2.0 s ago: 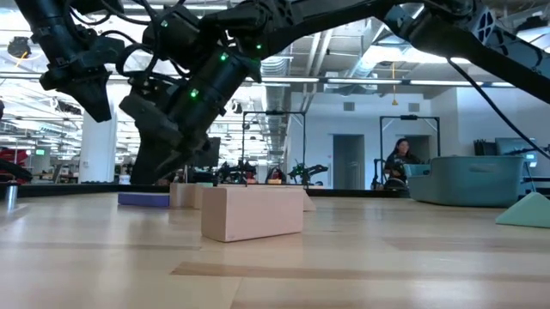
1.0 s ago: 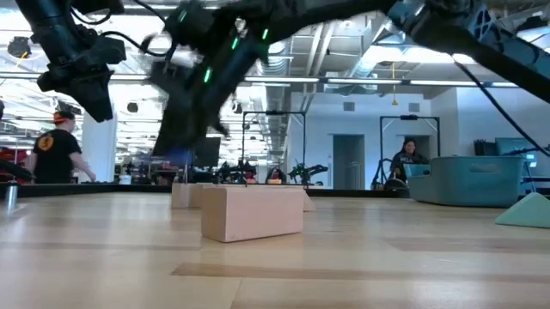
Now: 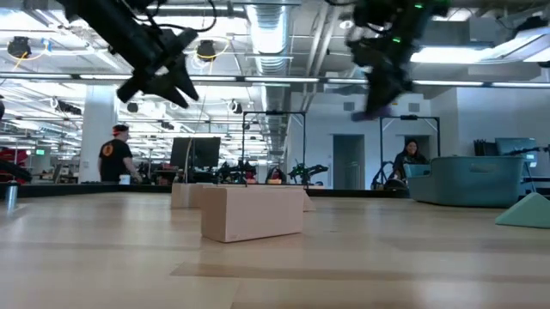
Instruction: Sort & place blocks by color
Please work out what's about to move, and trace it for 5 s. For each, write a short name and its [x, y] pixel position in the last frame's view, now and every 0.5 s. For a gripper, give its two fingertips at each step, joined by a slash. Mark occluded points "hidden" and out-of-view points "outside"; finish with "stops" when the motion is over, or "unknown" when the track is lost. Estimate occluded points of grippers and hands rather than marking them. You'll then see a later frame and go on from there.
green triangular block: [530, 212] [530, 212] [530, 212] [530, 212] [530, 212] [530, 212] [530, 212] [528, 211] [11, 181] [133, 191] [137, 191]
robot's left gripper: [189, 106]/[198, 100] [224, 112]/[232, 104] [225, 103]/[232, 94] [210, 63]/[215, 52] [213, 78]/[219, 70] [229, 92]/[234, 83] [223, 104]/[226, 97] [218, 108]/[221, 103] [235, 84]/[240, 73] [219, 70]/[224, 55] [180, 60]/[186, 46]
robot's right gripper: [363, 116]/[367, 118] [437, 168]/[451, 169] [386, 147]/[403, 154] [324, 34]/[327, 56] [347, 89]/[356, 104] [416, 114]/[425, 122] outside outside [422, 161]/[423, 161] [344, 124]/[347, 129] [208, 114]/[222, 125]

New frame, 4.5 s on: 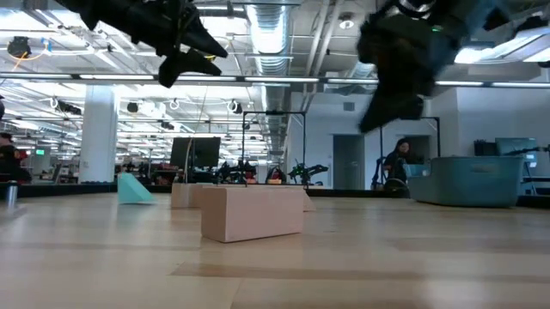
green triangular block: [133, 191] [137, 191] [137, 191] [139, 188] [146, 176] hidden hidden hidden [294, 26] [295, 23] [296, 20]
robot's left gripper: [220, 72]/[226, 56] [183, 60]/[188, 45] [153, 82]/[159, 70] [137, 95]/[143, 88] [137, 97]/[145, 90] [183, 28]/[181, 11] outside outside [262, 48]/[266, 22] [283, 44]/outside [292, 17]/outside
robot's right gripper: [355, 129]/[357, 133] [217, 113]/[230, 123] [137, 150]/[155, 158] [127, 197]/[145, 199] [145, 135]/[152, 141] [214, 30]/[215, 41] outside outside [286, 12]/[287, 24] [290, 12]/[292, 24] [291, 11]/[292, 25]

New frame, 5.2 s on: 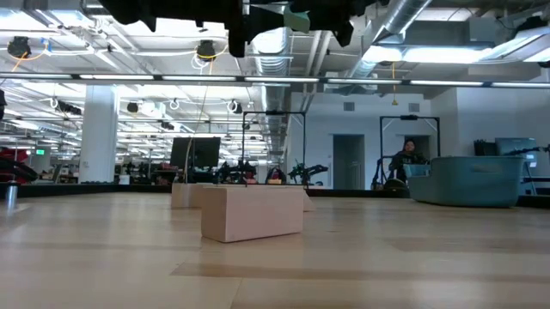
green triangular block: [297, 19] [295, 15] [293, 17] [238, 47] hidden hidden hidden hidden hidden hidden hidden
robot's left gripper: [291, 21]/outside [294, 12]/outside [295, 8]/outside [255, 50]/[258, 40] [104, 90]/[107, 82] outside outside outside outside/[3, 93] [73, 102]/[94, 85] [82, 96]/[106, 77]
robot's right gripper: [290, 7]/[291, 21] outside/[288, 13] outside/[288, 11] [300, 60]/[309, 76] [283, 112]/[295, 125] [290, 174]/[301, 177] [286, 181]/[298, 183] [294, 181]/[302, 185] [300, 172]/[300, 173] [310, 174]/[310, 174] [303, 168]/[303, 168]

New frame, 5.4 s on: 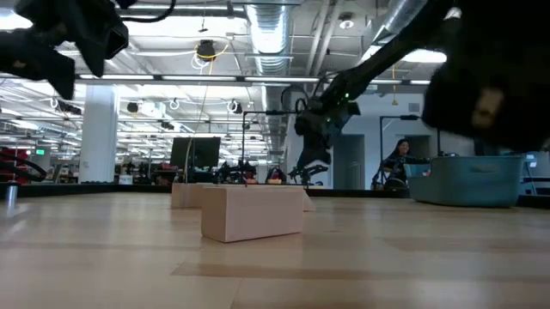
robot's left gripper: [71, 95]/[98, 76] [122, 92]/[147, 71] [144, 94]/[169, 73] [172, 125]/[198, 104] [193, 124]/[215, 104] [211, 115]/[232, 95] [212, 112]/[233, 92] [215, 104]/[235, 81] [213, 103]/[234, 80] [218, 113]/[238, 93] [222, 122]/[240, 105]
robot's right gripper: [297, 165]/[297, 165] [302, 188]/[302, 188] [295, 185]/[295, 185] [304, 196]/[304, 196] [306, 174]/[306, 174] [295, 168]/[295, 168] [300, 180]/[300, 180] [308, 199]/[308, 199] [307, 187]/[307, 187] [301, 186]/[301, 186] [312, 187]/[312, 187]

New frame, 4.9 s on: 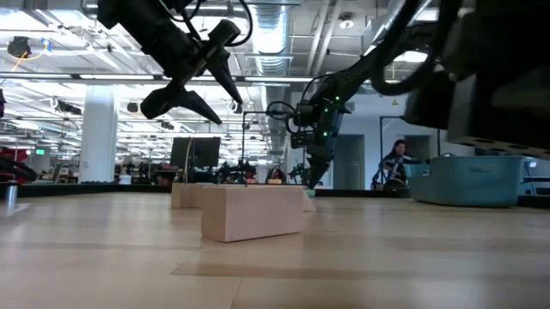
robot's left gripper: [221, 121]/[240, 104] [222, 122]/[241, 105] [222, 123]/[240, 107] [222, 126]/[240, 110] [221, 128]/[237, 115] [218, 133]/[234, 120] [215, 135]/[232, 122] [214, 137]/[230, 124] [215, 136]/[231, 123] [216, 135]/[232, 121] [217, 133]/[234, 118]
robot's right gripper: [309, 187]/[309, 187] [310, 188]/[310, 188] [303, 186]/[303, 186] [307, 194]/[307, 194] [309, 168]/[310, 168] [291, 180]/[291, 180] [292, 181]/[292, 181] [291, 192]/[291, 192] [305, 168]/[305, 168] [288, 178]/[288, 178] [302, 187]/[302, 187]

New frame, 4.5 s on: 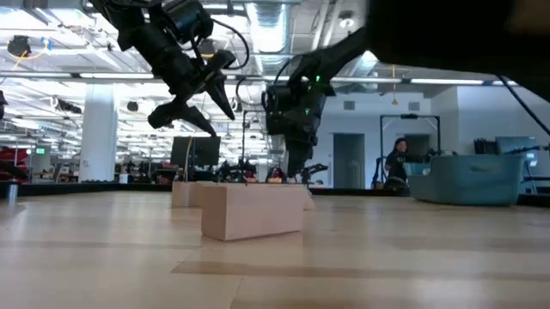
small green block: [305, 193] [305, 195] [327, 196] [329, 196] [330, 196] [329, 196] [330, 196] [329, 196] [327, 196] [330, 179] [329, 104]
robot's left gripper: [216, 135]/[232, 121] [217, 133]/[234, 118] [217, 132]/[234, 117] [216, 133]/[233, 120] [215, 133]/[229, 126] [229, 157]/[240, 154] [230, 159]/[241, 154] [238, 141]/[249, 137] [229, 129]/[240, 125] [222, 121]/[235, 118] [274, 86]/[285, 70]
robot's right gripper: [288, 178]/[288, 178] [302, 187]/[302, 187] [328, 188]/[328, 188] [313, 136]/[313, 137] [320, 154]/[321, 155] [327, 196]/[332, 197] [327, 201]/[331, 201] [324, 200]/[327, 201] [321, 200]/[324, 200] [325, 197]/[326, 198] [322, 96]/[320, 104]

